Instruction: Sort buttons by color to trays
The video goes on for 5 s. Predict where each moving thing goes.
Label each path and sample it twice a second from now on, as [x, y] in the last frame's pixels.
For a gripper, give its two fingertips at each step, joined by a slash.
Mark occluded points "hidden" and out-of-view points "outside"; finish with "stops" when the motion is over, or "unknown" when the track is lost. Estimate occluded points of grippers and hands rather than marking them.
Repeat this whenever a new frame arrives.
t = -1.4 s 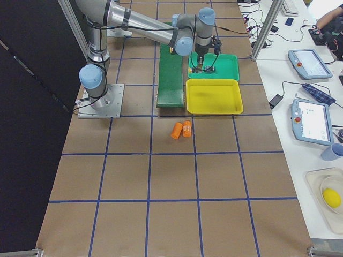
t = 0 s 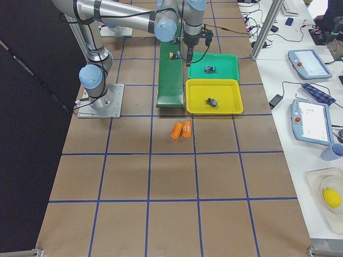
yellow push button: [175, 55] [175, 57] [175, 59] [175, 60] [174, 63] [175, 65] [190, 77] [205, 89] [210, 91] stops
robot's right gripper: [189, 55]/[188, 66] [176, 50]/[175, 62] [175, 48]/[174, 60] [178, 52]/[177, 62] [177, 60]/[176, 69] [177, 65]/[177, 69] [190, 59]/[189, 63] [209, 78]/[209, 83] [204, 67]/[204, 76] [188, 49]/[188, 58] [182, 45]/[182, 55]

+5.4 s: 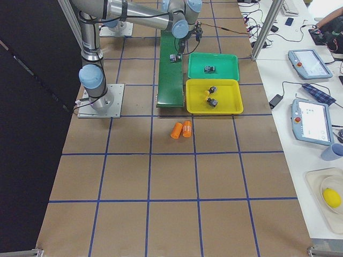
green push button: [175, 58] [176, 59] [176, 61] [178, 61] [186, 61] [194, 60] [200, 60] stops
robot's right gripper: [179, 46]/[178, 56] [175, 53]/[173, 62] [172, 59]/[171, 65] [176, 58]/[176, 62] [194, 47]/[194, 52] [199, 43]/[199, 51] [193, 44]/[192, 54] [184, 45]/[182, 55] [176, 41]/[172, 51] [174, 38]/[172, 49] [173, 36]/[170, 47]

